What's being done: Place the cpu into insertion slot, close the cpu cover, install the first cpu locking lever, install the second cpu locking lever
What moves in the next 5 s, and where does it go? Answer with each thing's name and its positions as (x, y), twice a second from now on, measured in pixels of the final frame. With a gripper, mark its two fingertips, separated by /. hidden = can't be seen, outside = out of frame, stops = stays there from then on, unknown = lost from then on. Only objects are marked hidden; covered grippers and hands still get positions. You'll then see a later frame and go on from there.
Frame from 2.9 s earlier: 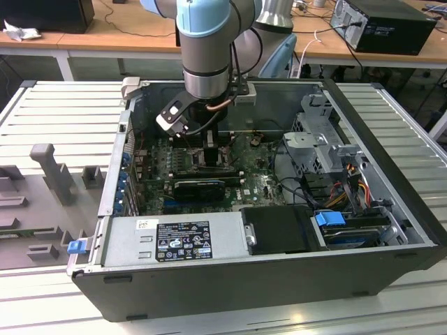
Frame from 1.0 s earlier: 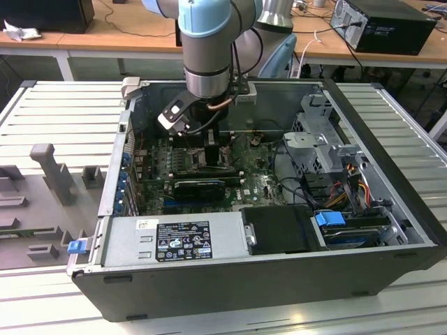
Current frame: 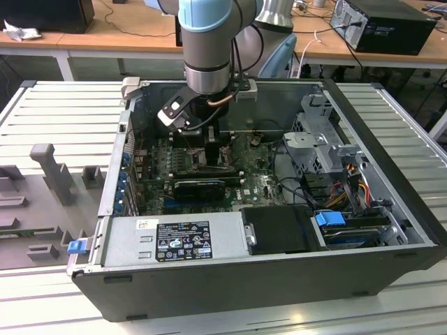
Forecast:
gripper: (212, 166)/(211, 148) (212, 161)/(211, 147) (212, 155)/(212, 155) (212, 153)/(212, 153) (213, 149)/(213, 149) (211, 149)/(211, 149) (211, 141)/(211, 141) (211, 135)/(211, 135) (211, 132)/(211, 132) (211, 128)/(211, 127) (214, 126)/(214, 126)

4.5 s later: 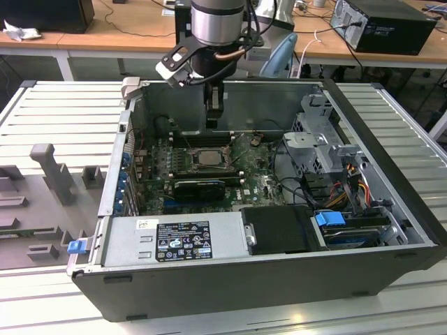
metal CPU cover frame: (238, 149) (238, 149) (238, 149) (238, 149) (238, 149) (238, 149) (238, 149) (238, 149) (237, 148) (234, 147) (229, 147)
gripper: (211, 128)/(211, 127) (214, 126)/(214, 126) (226, 127)/(226, 127) (233, 131)/(233, 130) (238, 135)/(238, 135) (247, 139)/(247, 139) (253, 139)/(253, 139) (255, 141)/(255, 141) (253, 143)/(253, 143) (247, 143)/(247, 143) (242, 144)/(242, 143)

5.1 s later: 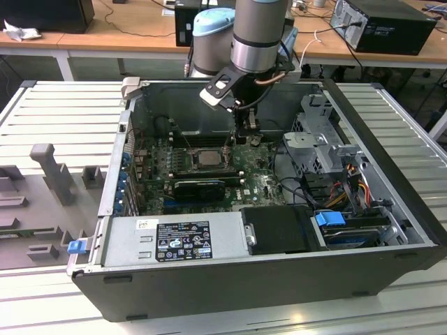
metal CPU cover frame: (228, 147) (218, 151) (211, 155) stops
gripper: (241, 144)/(241, 143) (233, 144)/(233, 144) (223, 145)/(223, 145) (220, 148)/(220, 148) (215, 149)/(215, 149) (213, 149)/(213, 149) (212, 149)/(212, 149) (213, 147)/(213, 146) (213, 142)/(213, 141) (214, 130)/(213, 130) (213, 130)/(213, 130)

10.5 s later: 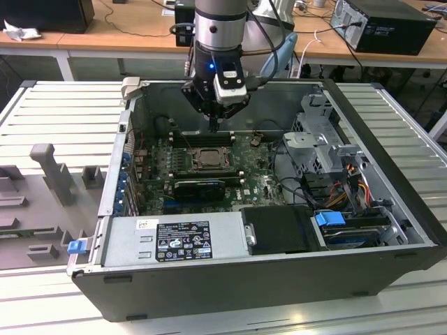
gripper: (214, 131)/(214, 131) (214, 131)/(214, 131) (214, 131)/(214, 131) (214, 132)/(213, 132) (207, 134)/(206, 134) (202, 136)/(201, 136) (196, 137)/(196, 137) (182, 138)/(182, 138) (174, 139)/(174, 139) (173, 138)/(173, 138) (173, 134)/(173, 134)

